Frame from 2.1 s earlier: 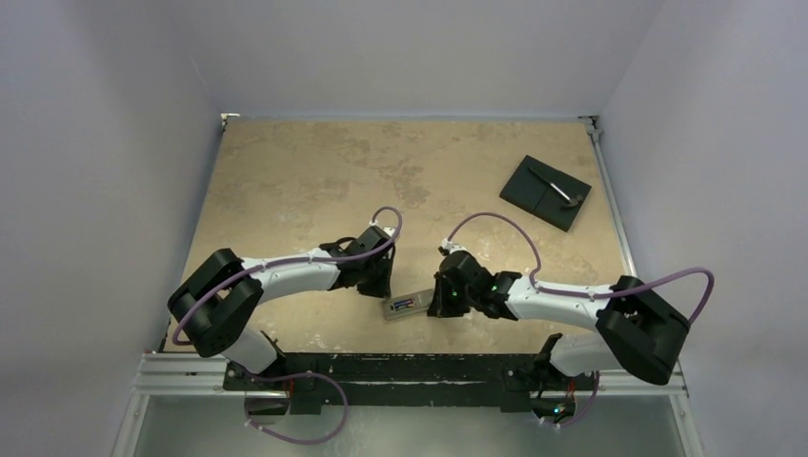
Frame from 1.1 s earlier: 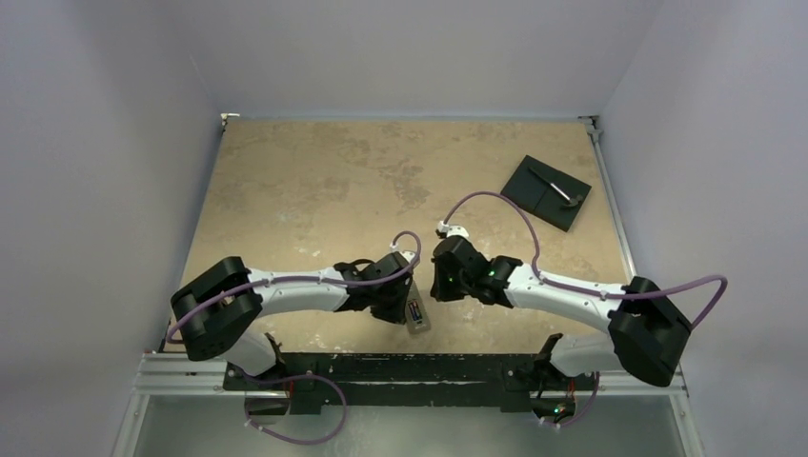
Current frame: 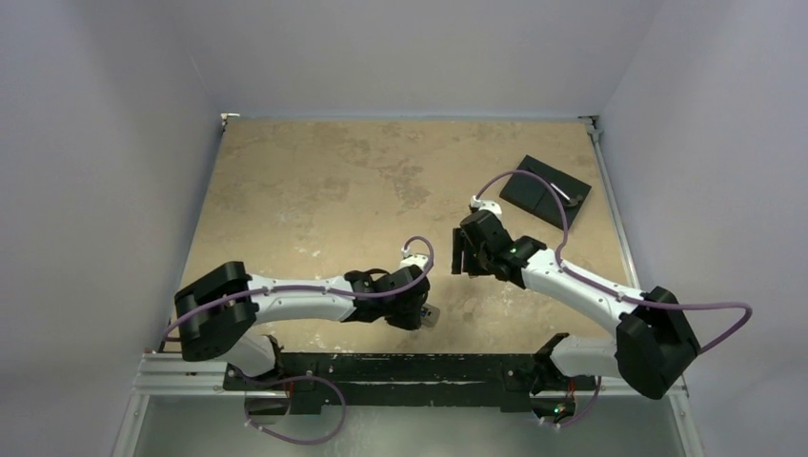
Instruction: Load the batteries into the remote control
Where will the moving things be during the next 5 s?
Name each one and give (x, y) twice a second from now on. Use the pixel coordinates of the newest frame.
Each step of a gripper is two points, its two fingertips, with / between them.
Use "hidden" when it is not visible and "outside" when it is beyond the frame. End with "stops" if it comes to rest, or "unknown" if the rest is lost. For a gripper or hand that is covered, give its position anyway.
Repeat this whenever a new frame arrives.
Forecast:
small grey battery cover: hidden (471, 268) (471, 268) (471, 268) (465, 267) (449, 266) (437, 266) hidden hidden hidden (426, 280)
robot's left gripper: (421, 325)/(421, 325) (414, 312)/(428, 316) (407, 307)/(426, 312) (406, 307)/(425, 312) (410, 305)/(429, 310) (425, 299)/(444, 303) (430, 287)/(448, 290) (436, 279)/(447, 280) (438, 281)/(438, 281) (434, 281)/(434, 281) (431, 292)/(431, 292)
robot's right gripper: (454, 264)/(478, 264) (460, 260)/(483, 259) (460, 261)/(477, 260) (463, 258)/(474, 257) (459, 253)/(467, 253) (442, 255)/(450, 255) (431, 260)/(438, 261) (424, 262)/(431, 263) (424, 261)/(431, 262) (420, 261)/(437, 262) (429, 262)/(445, 254)

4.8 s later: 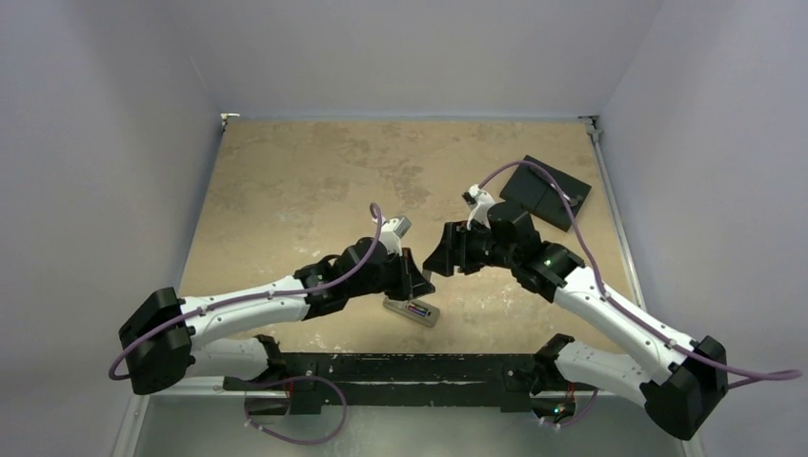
small grey battery cover: (427, 275) (425, 291) (423, 301) (423, 304) hidden hidden hidden hidden hidden hidden hidden
robot's left gripper: (434, 288)/(434, 288) (426, 308)/(426, 308) (425, 318)/(425, 318) (425, 321)/(425, 321) (424, 323)/(424, 323) (424, 324)/(424, 324) (425, 326)/(425, 326) (425, 326)/(425, 326) (419, 319)/(424, 322) (397, 295)/(406, 298) (389, 287)/(398, 289)
robot's right gripper: (425, 263)/(443, 259) (434, 278)/(444, 260) (432, 313)/(428, 283) (433, 313)/(425, 289) (429, 317)/(417, 298) (430, 317)/(418, 301) (429, 312)/(420, 300) (427, 311)/(421, 301) (429, 310)/(424, 301) (435, 318)/(432, 308) (436, 320)/(435, 309)

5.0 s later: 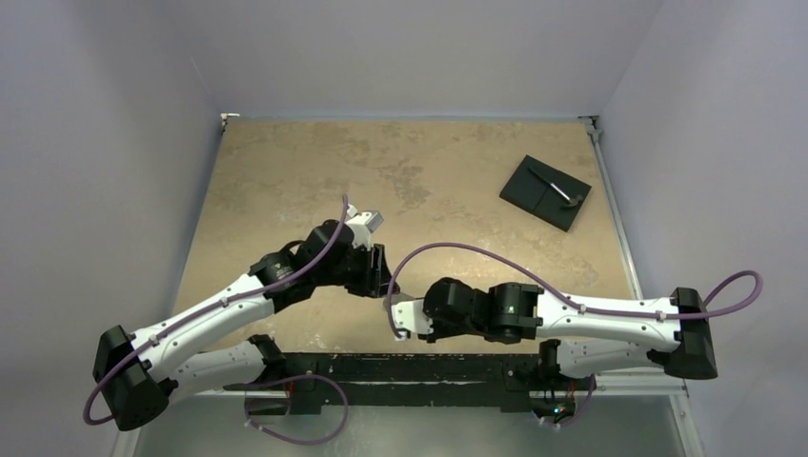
small grey battery cover: hidden hidden hidden hidden (423, 356) (429, 404) (431, 419) (431, 419) (431, 419) hidden hidden
robot's left gripper: (390, 287)/(399, 289) (399, 297)/(407, 298) (402, 297)/(410, 299) (405, 297)/(412, 298) (402, 299)/(410, 300) (398, 298)/(407, 299) (395, 295)/(403, 297) (393, 295)/(402, 296) (383, 289)/(392, 291) (373, 285)/(383, 287) (368, 285)/(378, 288)
robot's right gripper: (436, 319)/(435, 308) (428, 310)/(429, 299) (422, 307)/(423, 296) (424, 302)/(425, 291) (421, 299)/(421, 295) (421, 300)/(423, 294) (416, 313)/(440, 282) (417, 329)/(442, 311) (415, 386)/(444, 370) (411, 427)/(442, 416) (411, 425)/(440, 423)

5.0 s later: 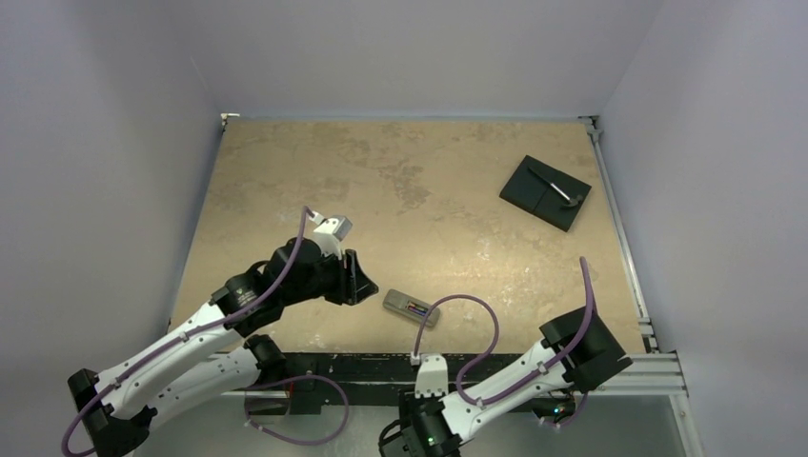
robot's left gripper: (368, 285)/(377, 288) (368, 286)/(377, 289) (368, 287)/(377, 290) (368, 287)/(377, 290) (367, 287)/(376, 289) (373, 285)/(383, 286) (372, 276)/(383, 277) (366, 263)/(376, 262) (389, 276)/(397, 276) stops
robot's right gripper: (412, 425)/(440, 423) (418, 428)/(441, 428) (422, 428)/(439, 428) (426, 428)/(437, 428) (431, 419)/(442, 418) (428, 351)/(438, 348) (428, 312)/(436, 306) (426, 307)/(432, 299) (416, 305)/(421, 296) (413, 300)/(418, 291) (411, 294)/(416, 285)

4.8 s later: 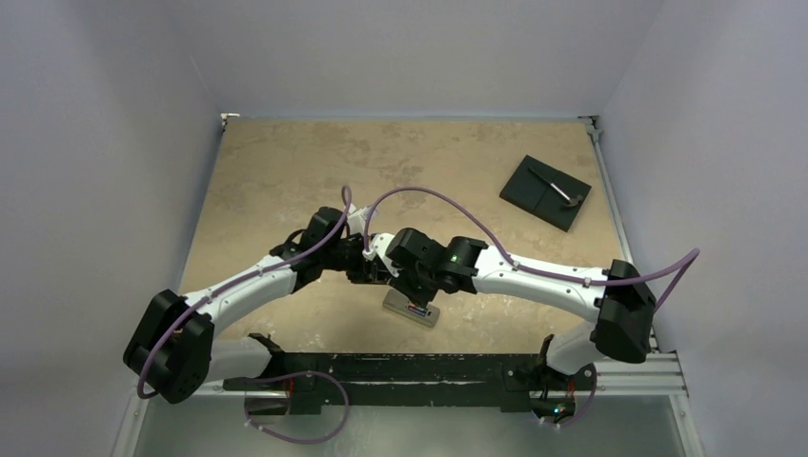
robot's left gripper: (392, 281)/(400, 280) (394, 280)/(401, 280) (387, 275)/(396, 274) (370, 275)/(380, 274) (369, 275)/(379, 274) (368, 274)/(378, 273) (364, 271)/(374, 270) stops
robot's right gripper: (412, 297)/(417, 288) (411, 290)/(416, 282) (414, 295)/(419, 286) (422, 303)/(426, 294) (424, 305)/(428, 297) (419, 310)/(423, 302) stops

